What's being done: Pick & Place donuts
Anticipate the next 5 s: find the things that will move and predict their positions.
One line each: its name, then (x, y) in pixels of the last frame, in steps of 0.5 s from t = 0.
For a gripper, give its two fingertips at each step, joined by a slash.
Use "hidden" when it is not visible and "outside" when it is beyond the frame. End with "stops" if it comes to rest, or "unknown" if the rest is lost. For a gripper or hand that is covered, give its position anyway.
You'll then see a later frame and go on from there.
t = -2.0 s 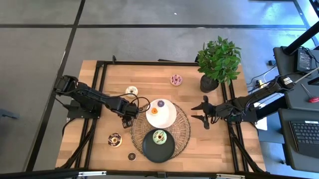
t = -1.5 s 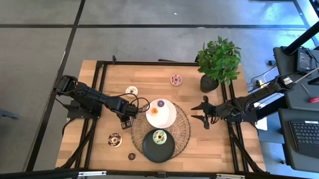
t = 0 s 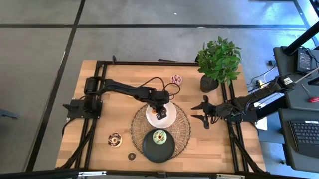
robot's left gripper: (163, 110)/(163, 110) (163, 109)/(164, 110) (163, 108)/(164, 112) (162, 108)/(164, 112) (162, 108)/(164, 112) (161, 111)/(163, 114) (143, 91)/(145, 94) (131, 89)/(133, 93) (128, 89)/(130, 93) (131, 91)/(134, 96) (131, 91)/(135, 96)
robot's right gripper: (191, 116)/(191, 110) (191, 116)/(191, 110) (191, 116)/(191, 110) (183, 114)/(184, 108) (170, 114)/(171, 108) (167, 113)/(168, 108) (177, 118)/(178, 112) (187, 115)/(187, 109) stops

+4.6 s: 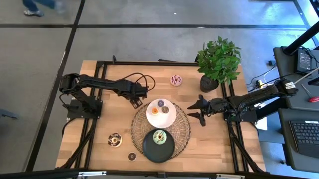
robot's left gripper: (131, 94)/(134, 98) (133, 92)/(136, 96) (132, 93)/(135, 97) (134, 96)/(134, 97) (144, 124)/(144, 124) (155, 155)/(155, 156) (158, 157)/(157, 158) (158, 157)/(158, 158) (159, 155)/(158, 158) (159, 154)/(157, 159) (158, 155)/(157, 160)

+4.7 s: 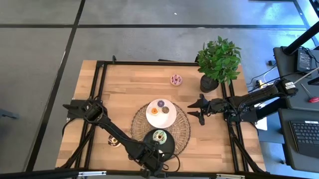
robot's left gripper: (156, 158)/(154, 163) (158, 155)/(157, 160) (159, 153)/(157, 161) (160, 156)/(157, 165) (158, 168)/(154, 177) (158, 162)/(155, 170) (157, 158)/(152, 166) (153, 140)/(149, 149) (143, 111)/(143, 119) stops
robot's right gripper: (187, 113)/(188, 107) (187, 113)/(188, 107) (187, 113)/(188, 107) (187, 113)/(188, 107) (187, 113)/(188, 107) (187, 113)/(188, 107) (186, 111)/(186, 106) (183, 107)/(184, 102) (174, 85)/(178, 81) (170, 84)/(173, 79) (173, 85)/(176, 81)

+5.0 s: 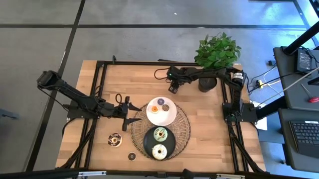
robot's left gripper: (142, 111)/(142, 119) (142, 111)/(142, 119) (142, 111)/(142, 119) (142, 111)/(142, 119) (142, 111)/(142, 119) (142, 111)/(142, 119) (142, 111)/(142, 119) (142, 112)/(142, 120) (142, 114)/(141, 121) (142, 114)/(141, 121) (142, 117)/(140, 125)
robot's right gripper: (173, 85)/(176, 81) (174, 83)/(174, 83) (169, 101)/(169, 100) (166, 137)/(166, 136) (166, 146)/(166, 146) (168, 145)/(168, 144) (168, 147)/(169, 145) (168, 147)/(170, 142) (168, 148)/(171, 142) (168, 148)/(170, 141) (173, 142)/(176, 132)

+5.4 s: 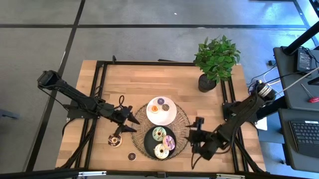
large chocolate drizzled donut: (115, 140) (115, 140) (115, 140) (115, 140) (115, 140) (115, 140) (117, 140) (131, 142) (150, 144) (151, 146) (152, 146)
robot's left gripper: (140, 124)/(137, 131) (130, 134)/(130, 141) (114, 133)/(118, 139) (112, 134)/(116, 139) (110, 134)/(115, 140) (111, 135)/(114, 140) (112, 137)/(113, 139) (131, 134)/(131, 134) (154, 143)/(154, 143) stops
robot's right gripper: (184, 137)/(186, 127) (187, 132)/(188, 122) stops

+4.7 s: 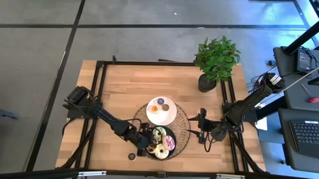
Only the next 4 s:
robot's right gripper: (187, 130)/(188, 120) (187, 130)/(188, 120) (186, 130)/(188, 120) (168, 143)/(167, 133) (156, 149)/(155, 139) (153, 146)/(153, 136) stops

